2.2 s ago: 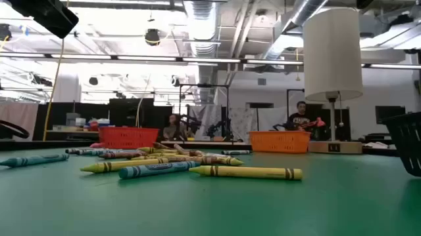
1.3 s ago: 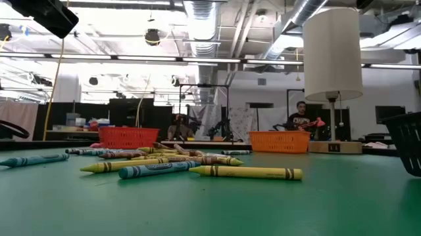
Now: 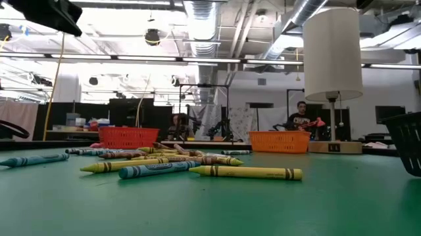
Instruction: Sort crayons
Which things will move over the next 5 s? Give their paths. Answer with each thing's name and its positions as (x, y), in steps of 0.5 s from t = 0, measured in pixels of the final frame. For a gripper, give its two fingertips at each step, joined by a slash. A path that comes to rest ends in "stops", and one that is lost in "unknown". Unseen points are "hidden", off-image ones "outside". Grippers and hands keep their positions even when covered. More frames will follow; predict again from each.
black crayon: (236, 152) (236, 152) (236, 152) (236, 152) (236, 152) (236, 152) (236, 152) (236, 152) (236, 152) (238, 151) (251, 135)
robot's left gripper: (82, 37)/(82, 37) outside outside outside (99, 16)/(99, 16) (96, 27)/(96, 26) (91, 49)/(92, 40) (93, 69)/(94, 61) stops
robot's right gripper: outside outside outside (325, 9)/(325, 9) (280, 57)/(280, 59) (251, 98)/(247, 99) (241, 137)/(233, 134) (238, 142)/(231, 138) (241, 158)/(233, 154) (243, 157)/(241, 156) (236, 132)/(236, 132)

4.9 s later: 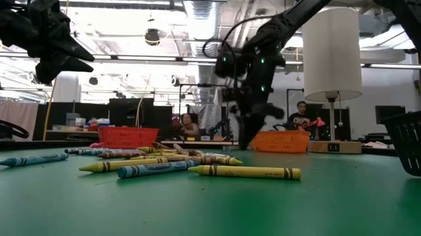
black crayon: (241, 147) (291, 86) (322, 50) hidden hidden hidden hidden hidden hidden hidden hidden
robot's left gripper: (93, 69)/(94, 61) (95, 66)/(96, 57) (98, 59)/(98, 51) (97, 57)/(96, 48) (97, 57)/(97, 48) (97, 57)/(96, 48) (96, 58)/(96, 47) (93, 54)/(91, 43) (91, 53)/(88, 41) (88, 54)/(84, 42) (86, 58)/(81, 46)
robot's right gripper: (238, 143)/(238, 143) (265, 77)/(265, 77) (366, 39)/(366, 39) outside outside outside outside (270, 34)/(269, 51) (233, 91)/(233, 101) (231, 162)/(232, 163) (249, 183)/(249, 182)

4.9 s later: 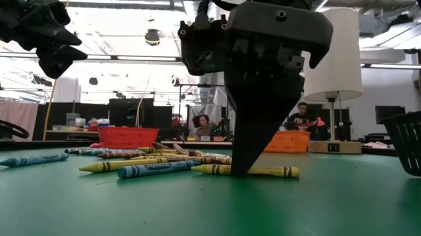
yellow crayon: (247, 171) (250, 168) (251, 124) hidden hidden hidden hidden hidden hidden hidden hidden
robot's left gripper: (86, 58)/(81, 46) (86, 58)/(81, 46) (86, 57)/(81, 46) (87, 57)/(82, 46) (87, 57)/(83, 46) (88, 58)/(84, 47) (88, 58)/(84, 47) (88, 59)/(84, 48) (88, 58)/(84, 47) (88, 59)/(85, 47) (89, 64)/(88, 54)
robot's right gripper: (249, 183)/(248, 181) (247, 166)/(247, 166) (292, 74)/(292, 74) outside outside outside outside outside outside (251, 60)/(260, 69) (225, 127)/(236, 130)

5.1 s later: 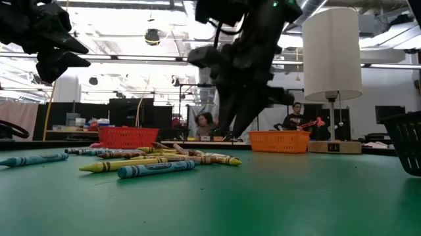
black crayon: (214, 156) (216, 156) (223, 156) (228, 149) (266, 89) (351, 23) (399, 52) hidden hidden hidden hidden
robot's left gripper: (89, 65)/(88, 55) (89, 66)/(88, 56) (92, 57)/(90, 48) (98, 62)/(97, 53) (99, 64)/(97, 55) (99, 64)/(98, 55) (99, 65)/(99, 56) stops
robot's right gripper: (222, 133)/(233, 137) (214, 144)/(224, 147) (219, 158)/(228, 159) (230, 158)/(230, 158) (269, 81)/(269, 81) (349, 24)/(349, 24) (408, 52)/(408, 52) outside outside outside (249, 34)/(253, 42)

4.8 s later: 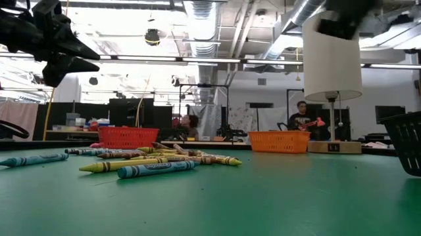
yellow crayon: (199, 154) (199, 154) (199, 154) (199, 154) (199, 154) (199, 154) (212, 153) (214, 136) (276, 74) hidden hidden
robot's right gripper: (331, 21)/(327, 33) (228, 88)/(234, 92) (205, 124)/(211, 127) (196, 135)/(205, 137) (198, 136)/(211, 138) (197, 151)/(210, 153) (211, 154)/(212, 154) (214, 135)/(214, 135) (270, 76)/(270, 76) outside outside

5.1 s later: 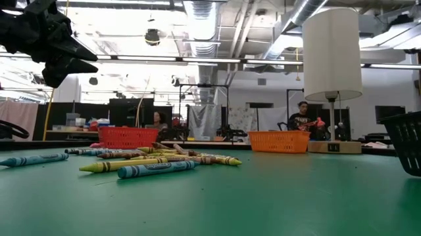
blue crayon: (159, 169) (159, 169) (159, 169) (159, 169) (159, 169) (159, 169) (159, 169) (155, 168) (141, 166) stops
robot's right gripper: outside outside outside outside (252, 5)/(250, 16) (196, 74)/(192, 79) (161, 110)/(155, 112) (177, 142)/(167, 142) (190, 166)/(182, 164) (155, 127)/(150, 126) (157, 157)/(150, 155)

